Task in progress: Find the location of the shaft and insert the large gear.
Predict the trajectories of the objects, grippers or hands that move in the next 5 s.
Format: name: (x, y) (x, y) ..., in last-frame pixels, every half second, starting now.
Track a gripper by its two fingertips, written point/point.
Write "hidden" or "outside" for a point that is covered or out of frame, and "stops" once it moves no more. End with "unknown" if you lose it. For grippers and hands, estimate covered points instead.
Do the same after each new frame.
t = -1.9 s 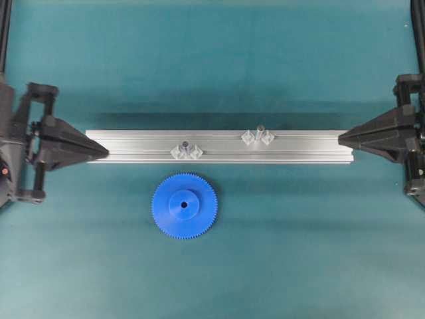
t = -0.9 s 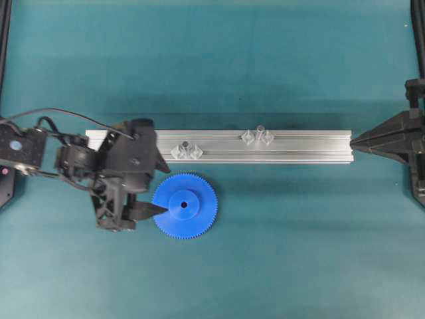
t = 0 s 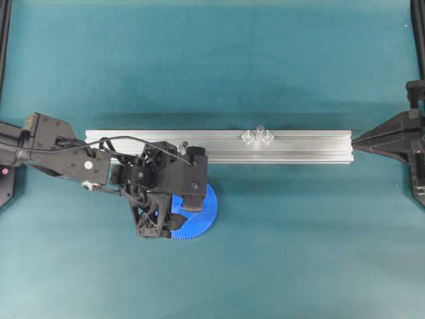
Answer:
large blue gear: (184, 206) (184, 206) (184, 206) (184, 206) (184, 206) (187, 205) (205, 191) (230, 160) (252, 144) (259, 136) (264, 130)
robot's left gripper: (200, 181)/(195, 225) (200, 180)/(197, 223) (199, 185)/(196, 228) (198, 186)/(195, 229) (192, 188)/(190, 226) (196, 192)/(194, 225) (212, 179)/(209, 216) (236, 133)/(235, 172) (266, 124)/(264, 161) (270, 117)/(270, 151) (273, 109)/(274, 143)
robot's right gripper: (356, 141)/(356, 138) (358, 141)/(358, 139) (358, 142)/(358, 140) (358, 142)/(357, 140) (358, 143)/(358, 141) (359, 142)/(359, 140) (359, 143)/(359, 141) (360, 142)/(360, 140) (363, 142)/(363, 140) (366, 141)/(366, 139) (366, 139)/(366, 136)

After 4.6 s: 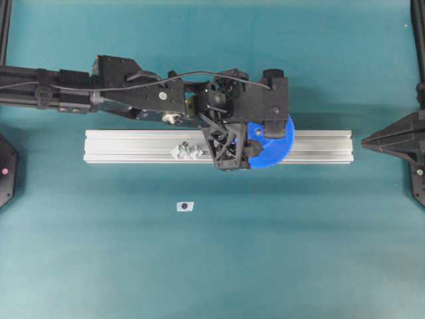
large blue gear: (260, 134) (266, 128) (265, 124) (266, 127) (265, 129) (262, 127) (262, 127) (263, 126) (263, 126) (262, 129) (259, 134)
robot's left gripper: (272, 115)/(272, 150) (272, 104)/(273, 138) (265, 100)/(266, 134) (262, 123)/(261, 157) (256, 112)/(257, 145) (256, 107)/(257, 141) (267, 103)/(269, 137) (275, 98)/(277, 136) (273, 102)/(275, 140) (275, 107)/(276, 145) (281, 104)/(282, 148)

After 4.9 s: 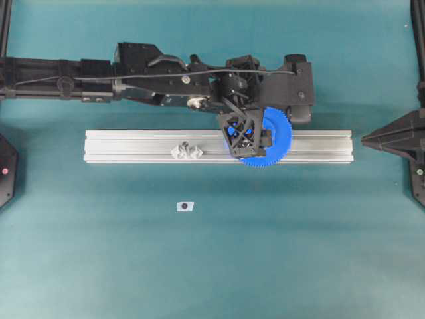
robot's left gripper: (280, 103)/(282, 146) (283, 104)/(285, 149) (253, 101)/(256, 149) (216, 102)/(218, 152) (179, 105)/(181, 154) (174, 106)/(175, 155) (174, 108)/(175, 158) stops

